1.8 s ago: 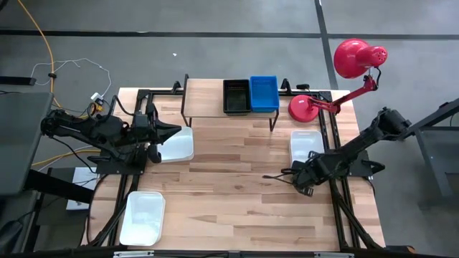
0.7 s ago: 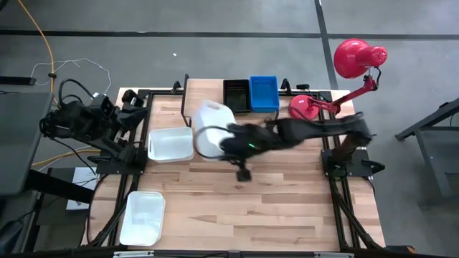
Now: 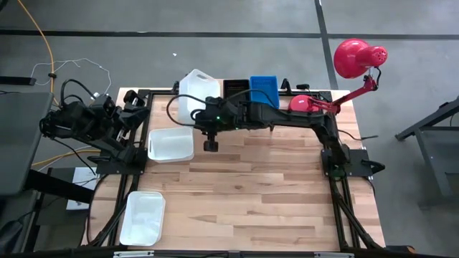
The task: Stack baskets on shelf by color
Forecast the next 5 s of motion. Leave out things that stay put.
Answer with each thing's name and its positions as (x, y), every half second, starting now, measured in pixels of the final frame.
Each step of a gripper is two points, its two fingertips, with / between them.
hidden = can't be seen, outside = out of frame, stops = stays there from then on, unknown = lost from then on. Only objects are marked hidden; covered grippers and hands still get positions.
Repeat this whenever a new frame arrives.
white plastic basket: (199, 97) (204, 94) (205, 91) (206, 90) (206, 90) (207, 90) (207, 90) (203, 96) stops
robot's left gripper: (151, 109)/(151, 109) (151, 107)/(151, 107) (152, 106)/(151, 107) (152, 107)/(152, 107) (153, 107)/(153, 108) (153, 109)/(153, 109) (153, 108)/(153, 109) (153, 108)/(153, 108) (153, 107)/(153, 107) (157, 109)/(157, 110) (186, 125)/(186, 125)
robot's right gripper: (195, 127)/(195, 127) (199, 122)/(199, 122) (200, 116)/(200, 116) (201, 116)/(201, 116) (201, 116)/(201, 116) (201, 116)/(201, 116) (201, 116)/(201, 116) (201, 117)/(202, 112) (201, 112)/(202, 107) (213, 124)/(213, 120) (242, 151)/(242, 151)

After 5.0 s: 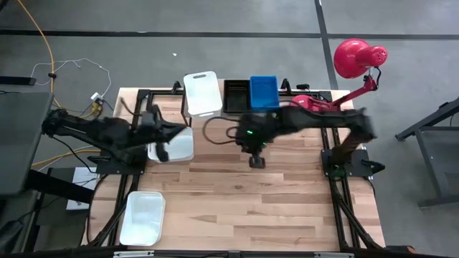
white plastic basket: (171, 144) (171, 144) (171, 144) (171, 144) (171, 144) (171, 144) (171, 144) (171, 144) (171, 144) (169, 162) (182, 141)
robot's left gripper: (186, 125)/(186, 125) (199, 132)/(199, 132) (200, 117)/(200, 117) (195, 111)/(195, 111) (189, 120)/(189, 120) (184, 149)/(184, 149) (188, 151)/(190, 155) (190, 148)/(197, 155) (188, 149)/(195, 155) (191, 171)/(191, 171) (176, 188)/(176, 188)
robot's right gripper: (242, 151)/(242, 151) (253, 151)/(253, 151) (253, 149)/(253, 149) (253, 149)/(253, 149) (253, 151)/(253, 151) (254, 153)/(254, 153) stops

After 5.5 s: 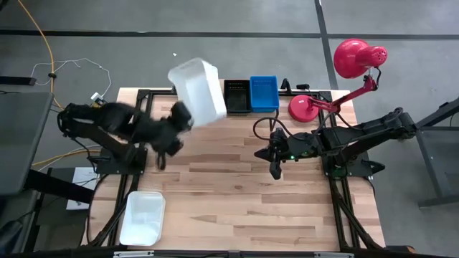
white plastic basket: (197, 92) (192, 64) (197, 70) (197, 74) (198, 79) (201, 86) (203, 91) stops
robot's left gripper: (188, 126)/(188, 126) (185, 94)/(185, 94) (188, 99)/(188, 99) (188, 106)/(188, 106) (189, 108)/(189, 108) (192, 107)/(189, 109) (191, 97)/(187, 104) (195, 123)/(195, 123) (204, 143)/(204, 143) (202, 125)/(202, 125) (200, 118)/(200, 118)

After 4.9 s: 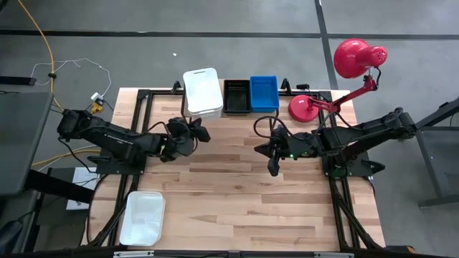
white plastic basket: (143, 219) (143, 219) (143, 219) (143, 219) (143, 219) (143, 219) (143, 219) (143, 219) (159, 186) (176, 153) (186, 121)
robot's left gripper: (201, 119)/(201, 119) (194, 113)/(194, 113) (192, 119)/(192, 119) (181, 173)/(181, 174) (164, 192)/(160, 202) (160, 192)/(156, 204) (158, 193)/(154, 204) (158, 193)/(154, 203) (166, 193)/(166, 193) (187, 154)/(187, 154) (182, 71)/(182, 71)

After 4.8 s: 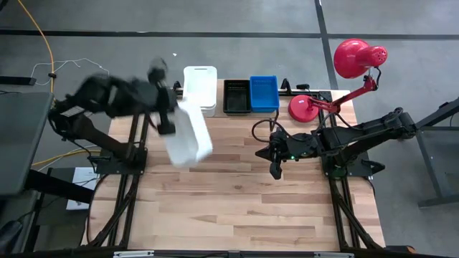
white plastic basket: (199, 94) (199, 94) (199, 94) (199, 95) (200, 97) (199, 100) stops
white plastic basket: (199, 90) (199, 90) (199, 90) (199, 90) (199, 93) (199, 96) stops
white plastic basket: (186, 133) (186, 103) (187, 79) (192, 83) (196, 88) (196, 91) (196, 93) stops
robot's left gripper: (186, 103)/(186, 103) (180, 50)/(180, 50) (195, 52)/(195, 52) (201, 56)/(201, 56) (204, 57)/(204, 57) (205, 61)/(205, 61) (202, 59)/(203, 67) (201, 66)/(202, 73) (205, 128)/(205, 128) (199, 137)/(199, 137) (203, 121)/(203, 121)

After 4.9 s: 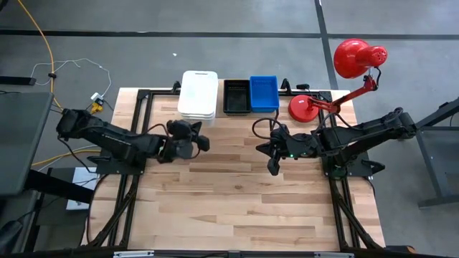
robot's left gripper: (201, 123)/(201, 123) (207, 114)/(207, 114) (196, 113)/(196, 113) (189, 111)/(189, 111) (190, 139)/(190, 139) (179, 147)/(179, 147) (174, 147)/(174, 147) (178, 149)/(178, 149) stops
robot's right gripper: (256, 148)/(256, 148) (256, 147)/(256, 147) (256, 147)/(256, 147) (256, 147)/(256, 147) (256, 147)/(256, 147) (254, 148)/(254, 148) (253, 149)/(253, 149) (254, 157)/(254, 157) (267, 159)/(267, 159) (286, 152)/(286, 152) (290, 147)/(290, 147)

